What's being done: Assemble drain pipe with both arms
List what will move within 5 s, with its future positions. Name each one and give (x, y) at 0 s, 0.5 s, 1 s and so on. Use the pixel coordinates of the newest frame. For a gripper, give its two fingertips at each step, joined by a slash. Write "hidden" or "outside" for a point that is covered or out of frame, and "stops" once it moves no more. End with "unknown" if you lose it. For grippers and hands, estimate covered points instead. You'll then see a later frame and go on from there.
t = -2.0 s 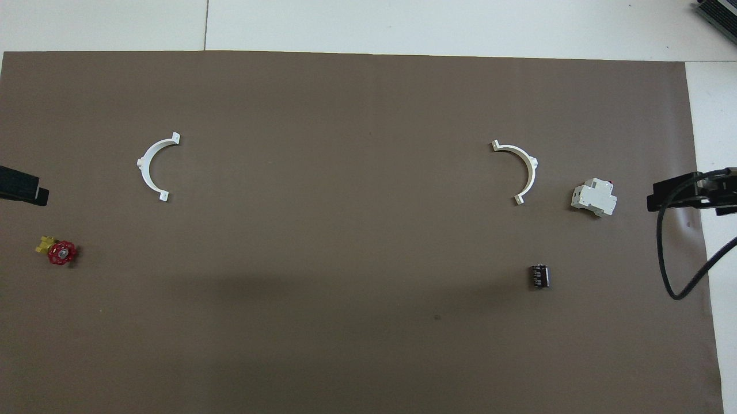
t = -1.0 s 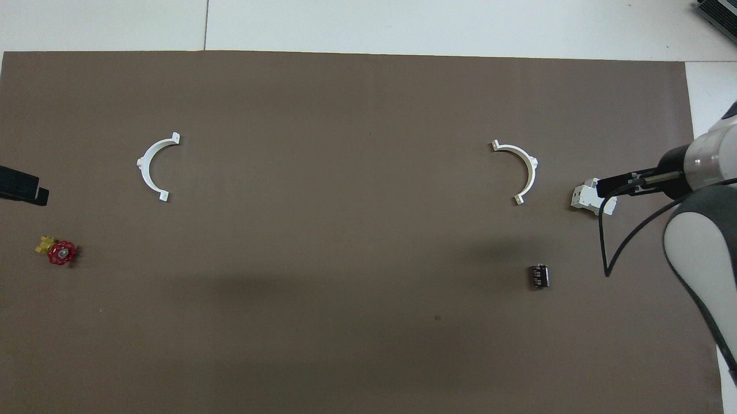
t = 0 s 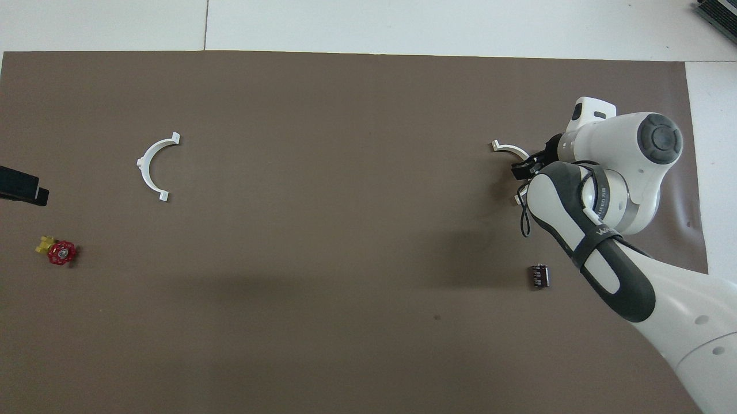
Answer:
white half-ring pipe clamp: (516, 171) (516, 171) (515, 171) (495, 167) (425, 185) (378, 205) (370, 214) stops
robot's left gripper: (37, 196)/outside (37, 196)/outside (37, 196)/outside (37, 196)/outside (37, 196)/outside (37, 196)/outside (38, 196)/outside (52, 186)/outside (96, 183)/(41, 182) (123, 171)/(75, 171) (149, 165)/(106, 165)
robot's right gripper: (548, 146)/(517, 166) (543, 147)/(516, 165) (529, 156)/(523, 160) (512, 158)/(504, 160) (435, 182)/(426, 183) (390, 198)/(382, 200) (387, 203)/(379, 206) (389, 206)/(381, 209) (390, 206)/(380, 209) (404, 193)/(368, 204) (486, 153)/(441, 156)

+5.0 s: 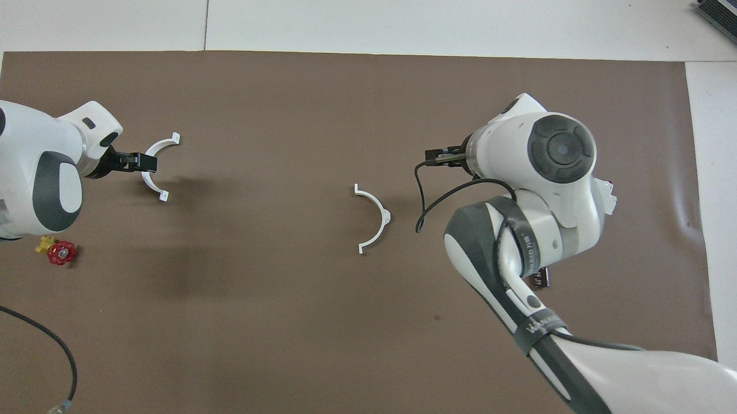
white half-ring pipe clamp: (158, 167) (158, 167) (158, 167) (158, 167) (162, 163) (211, 166) (277, 185) (314, 201) (328, 210) (333, 215) (337, 218)
robot's left gripper: (148, 166)/(105, 166) (154, 161)/(114, 161) (153, 159)/(118, 159) (152, 160)/(123, 160) (147, 159)/(138, 159) (196, 160)/(187, 159) (267, 180)/(259, 179) (305, 198)/(296, 198) (316, 208)/(307, 208) (322, 212)/(313, 211) (325, 216)/(317, 216)
robot's right gripper: (480, 155)/(435, 158) (583, 143)/(533, 136) (669, 183)/(610, 175) (716, 213)/(654, 206) (726, 204)/(662, 195) (723, 205)/(658, 198) stops

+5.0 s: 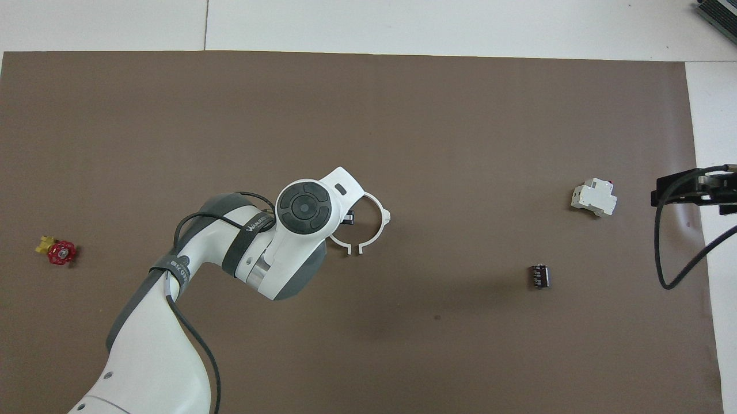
robot's left gripper: (325, 216)/(317, 216) (330, 218)/(321, 218) (331, 218)/(322, 219) (331, 216)/(323, 217) (331, 216)/(323, 217) (331, 216)/(323, 217) (332, 216)/(323, 217) (347, 214)/(308, 217) (330, 217)/(288, 221) (258, 213)/(213, 214) (193, 205)/(144, 205)

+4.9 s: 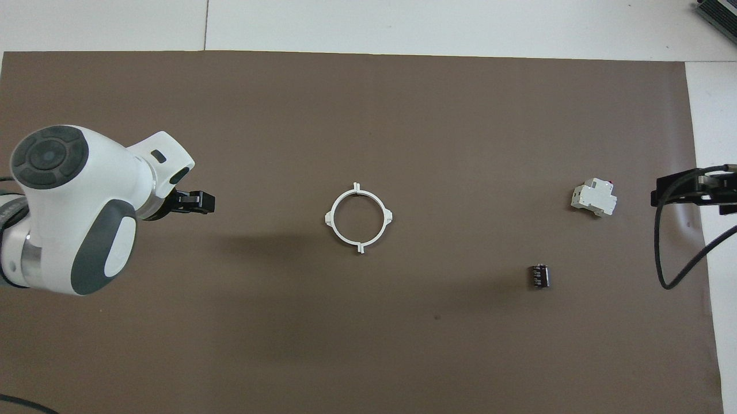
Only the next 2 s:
robot's left gripper: (203, 206)/(155, 206) (138, 199)/(85, 196) (67, 184)/(3, 180) (48, 179)/outside (52, 179)/outside

